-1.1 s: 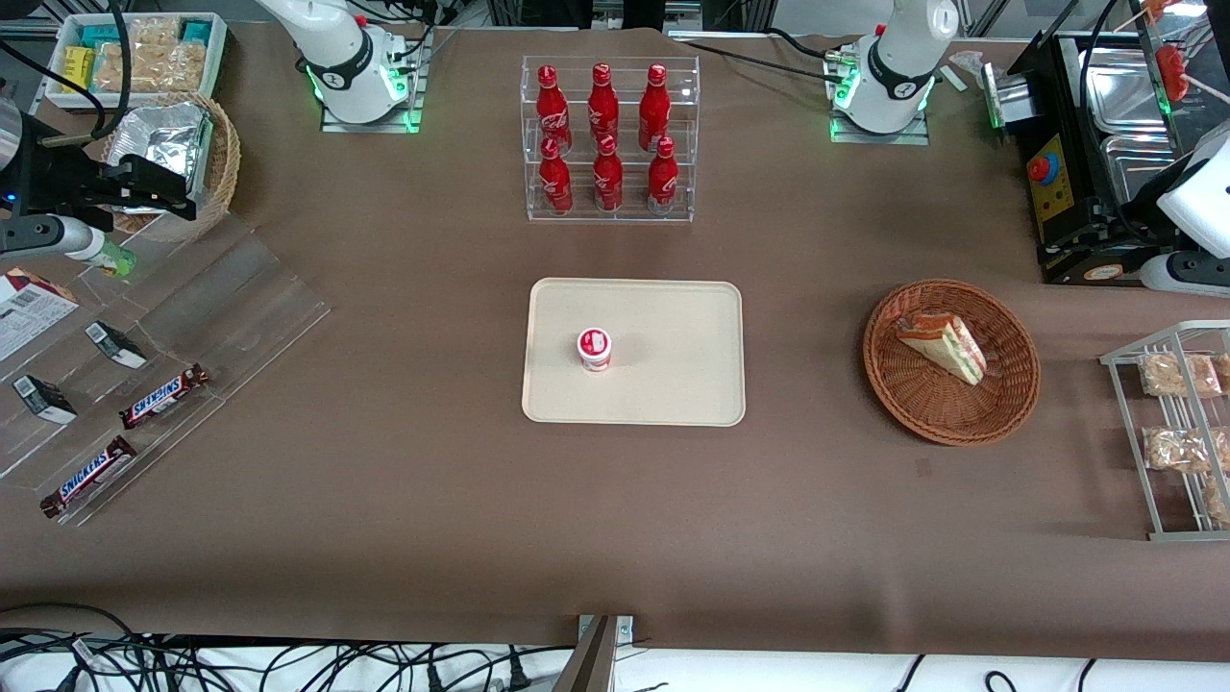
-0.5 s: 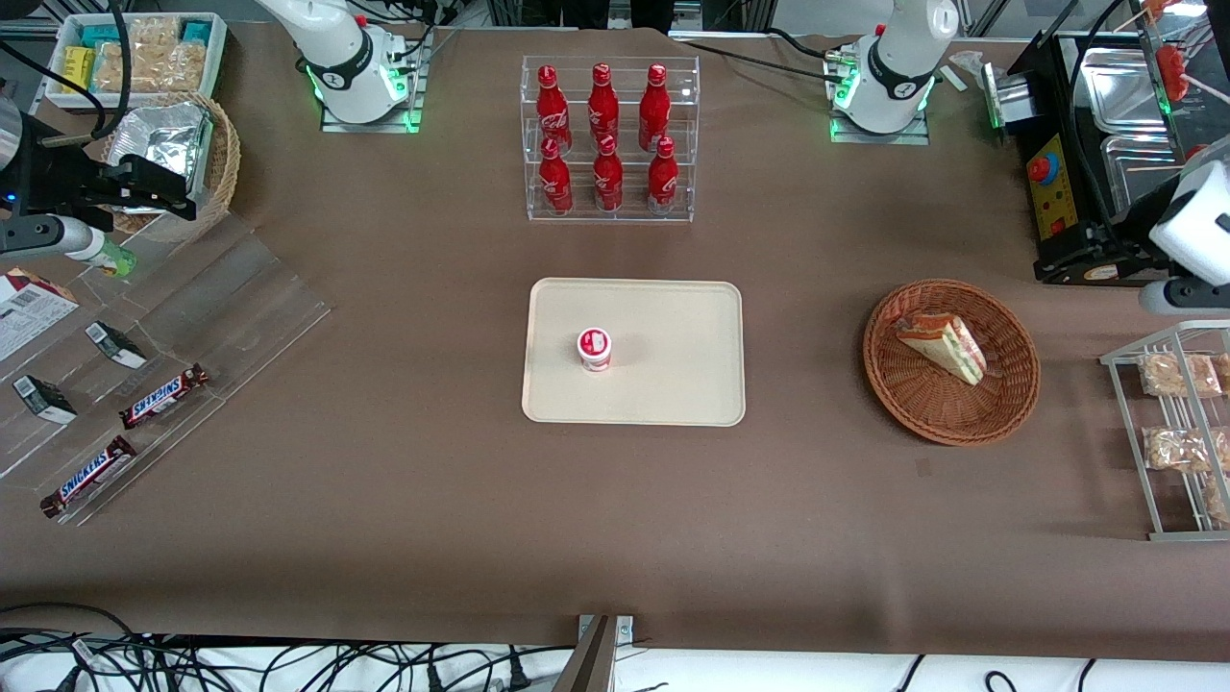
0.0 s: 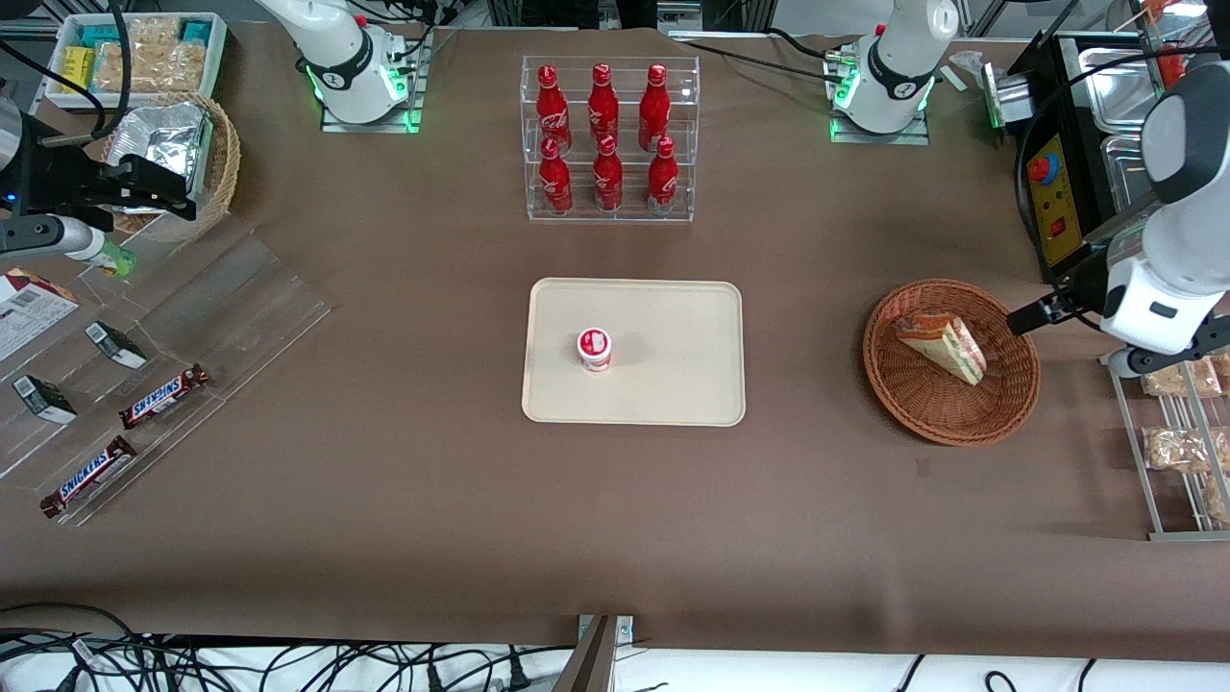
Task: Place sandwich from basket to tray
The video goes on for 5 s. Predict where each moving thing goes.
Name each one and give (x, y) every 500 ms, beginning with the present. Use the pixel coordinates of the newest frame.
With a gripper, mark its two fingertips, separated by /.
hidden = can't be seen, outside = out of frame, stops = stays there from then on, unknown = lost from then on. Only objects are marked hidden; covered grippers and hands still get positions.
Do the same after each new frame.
wrapped triangular sandwich: (944, 346) (944, 346) (944, 346) (944, 346) (944, 346) (967, 353) (1003, 348) (958, 335) (867, 332) (796, 336) (726, 339)
gripper: (1014, 326)/(1078, 302) (973, 356)/(1017, 320) (954, 359)/(986, 324) (933, 356)/(962, 321) (935, 351)/(952, 331) (953, 350)/(960, 343) (1002, 346)/(1011, 338) (972, 327)/(985, 322) (843, 305)/(857, 307) (749, 326)/(761, 328) (702, 322)/(713, 324)

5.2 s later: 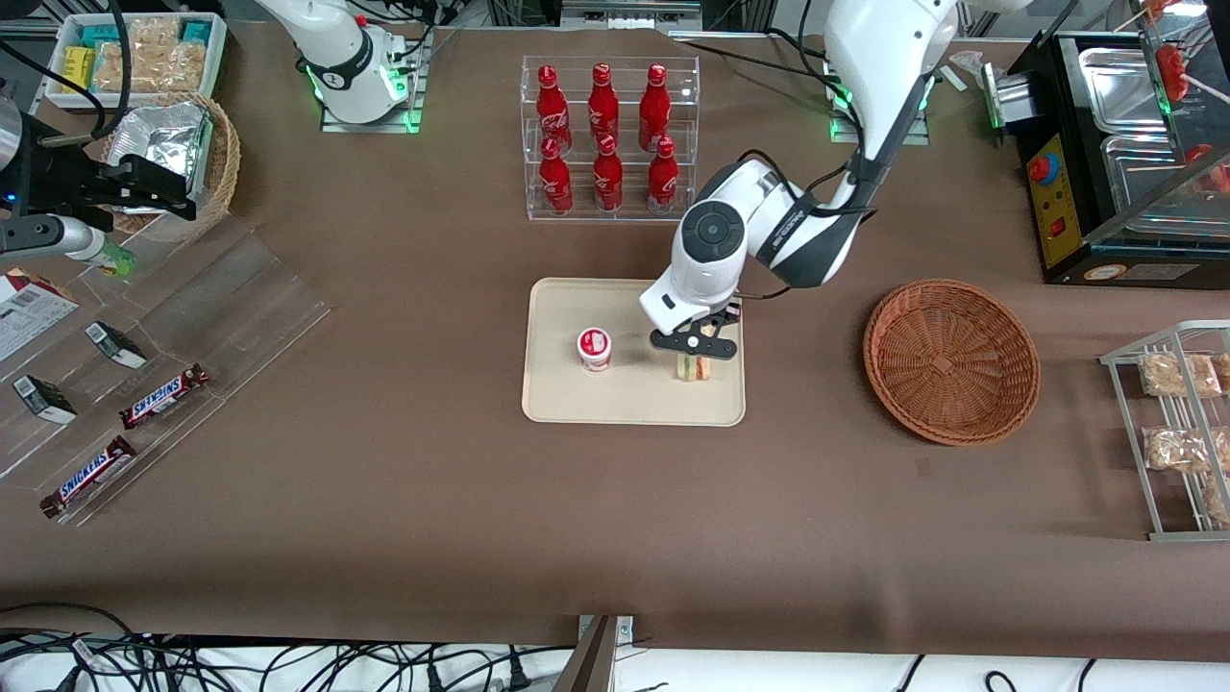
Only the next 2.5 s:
gripper: (690, 324)/(699, 325) (684, 328)/(703, 330) (666, 333)/(719, 333) (769, 329)/(832, 312) (889, 318)/(956, 293) (1009, 292)/(1084, 285)

